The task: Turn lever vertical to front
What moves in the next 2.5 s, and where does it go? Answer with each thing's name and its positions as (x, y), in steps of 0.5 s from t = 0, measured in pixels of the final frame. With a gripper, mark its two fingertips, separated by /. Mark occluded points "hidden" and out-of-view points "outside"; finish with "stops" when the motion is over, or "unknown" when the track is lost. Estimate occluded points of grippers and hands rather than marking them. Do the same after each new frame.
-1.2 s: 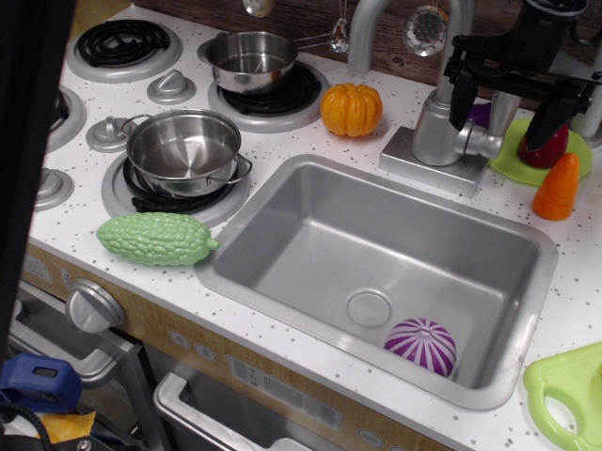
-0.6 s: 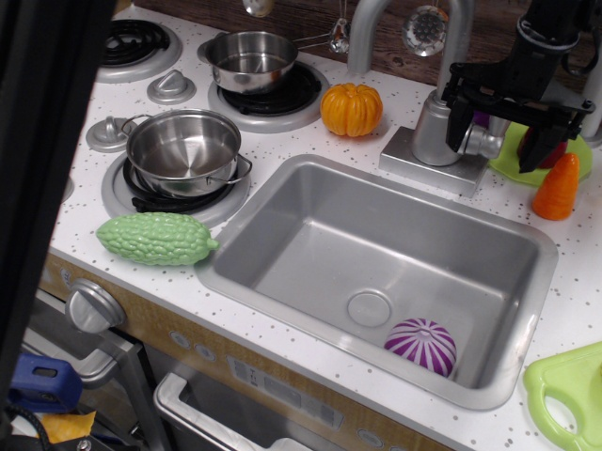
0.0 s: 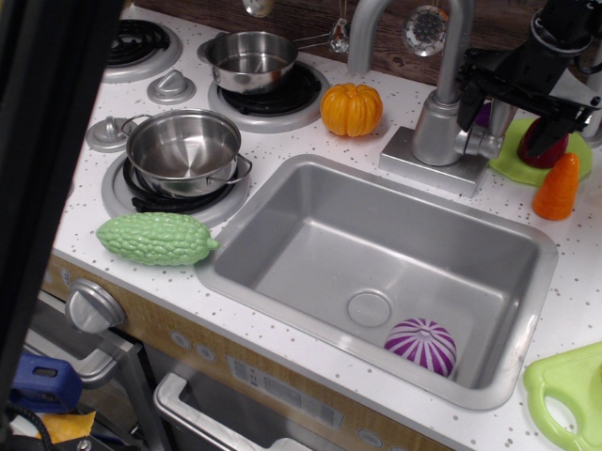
silver faucet lever: (501, 118) (501, 118) (502, 119) (502, 120) (498, 126) (490, 146)
black robot gripper: (464, 130)/(531, 156) (473, 105)/(541, 133) (484, 96)/(537, 115) (491, 100)/(526, 111) (483, 121)/(517, 129) (469, 156)/(505, 160)

